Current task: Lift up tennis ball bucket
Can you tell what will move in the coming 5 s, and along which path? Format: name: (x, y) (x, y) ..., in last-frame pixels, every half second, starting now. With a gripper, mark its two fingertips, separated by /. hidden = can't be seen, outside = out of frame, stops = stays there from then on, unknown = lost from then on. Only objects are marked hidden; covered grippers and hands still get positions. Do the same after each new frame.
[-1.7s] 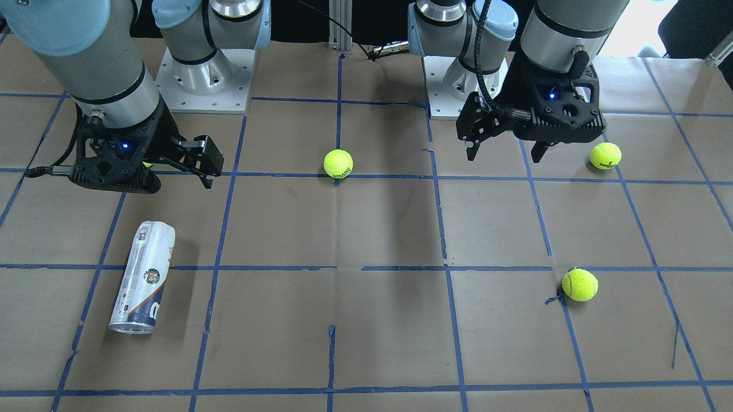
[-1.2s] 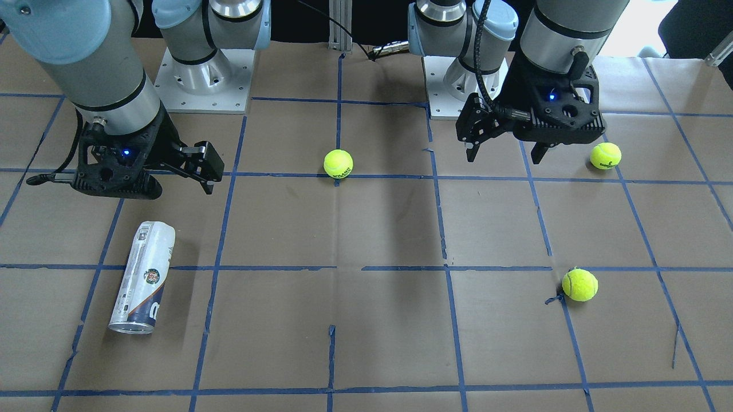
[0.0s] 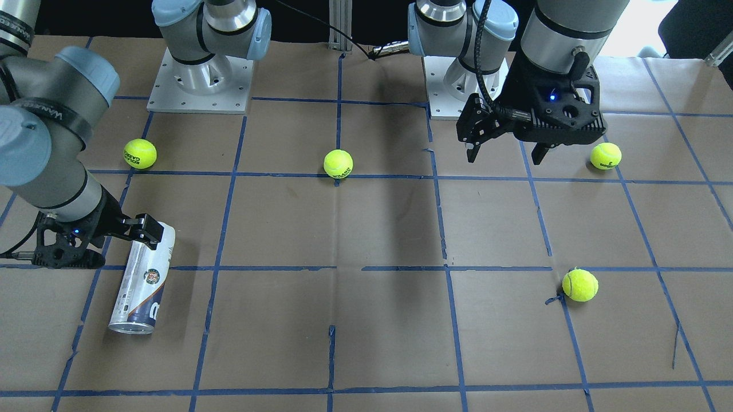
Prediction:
clear tennis ball can with white label: (143, 277) (144, 277) (144, 278) (150, 281) (180, 289) (265, 304) (334, 317) (337, 326) stops
robot's left gripper: (531, 162)/(472, 160) (530, 162)/(471, 160) (530, 162)/(471, 160) (530, 162)/(471, 161) (530, 163)/(472, 161) (531, 163)/(472, 161) (533, 164)/(474, 162) (556, 185)/(501, 183) (529, 248)/(480, 245) (462, 299)/(421, 298) (417, 314)/(380, 313)
robot's right gripper: (155, 249)/(106, 247) (162, 275)/(117, 273) (170, 284)/(127, 283) (164, 288)/(136, 288) (223, 295)/(198, 309) (311, 303)/(297, 328) (347, 307)/(343, 334) (341, 305)/(340, 340) (337, 306)/(334, 349) (282, 318)/(260, 367) (213, 287)/(165, 333)

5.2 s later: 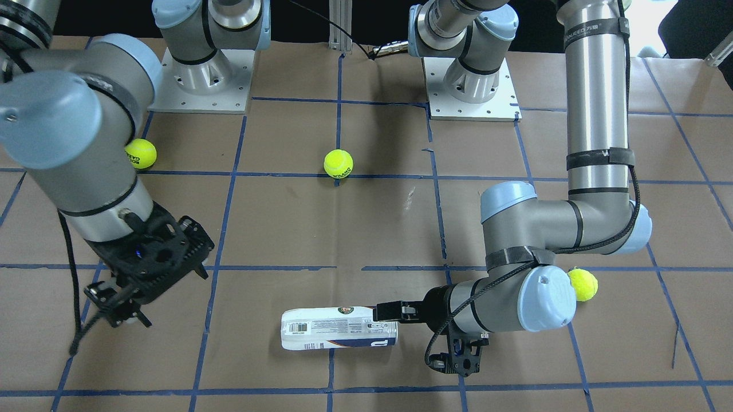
clear tennis ball can with white label: (339, 328) (327, 330) (320, 332) (314, 335) (349, 331) (386, 325) (406, 319) (413, 317) stops
robot's left gripper: (406, 319)/(370, 317) (382, 318)/(359, 317) (351, 318)/(348, 318) (336, 308)/(334, 308) (351, 304)/(349, 303) (391, 286)/(389, 286) (399, 290)/(397, 290) (406, 295)/(389, 289) (448, 274)/(390, 257) (504, 185)/(442, 173) (510, 167)/(453, 161)
robot's right gripper: (189, 254)/(132, 293) (182, 210)/(116, 224) (187, 204)/(122, 209) (187, 207)/(124, 207) (185, 206)/(121, 204) (181, 204)/(118, 202) (180, 206)/(118, 204) (174, 207)/(114, 204) (171, 203)/(109, 199) (174, 203)/(112, 199) (181, 202)/(119, 197)

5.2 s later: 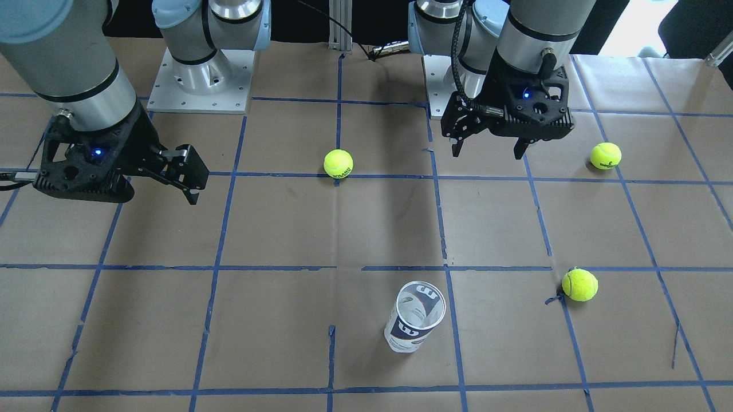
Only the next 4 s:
robot's left gripper: (512, 159)/(456, 156) (512, 154)/(456, 153) (512, 154)/(456, 153) (523, 154)/(468, 154) stops
robot's right gripper: (192, 200)/(131, 196) (206, 198)/(145, 196) stops

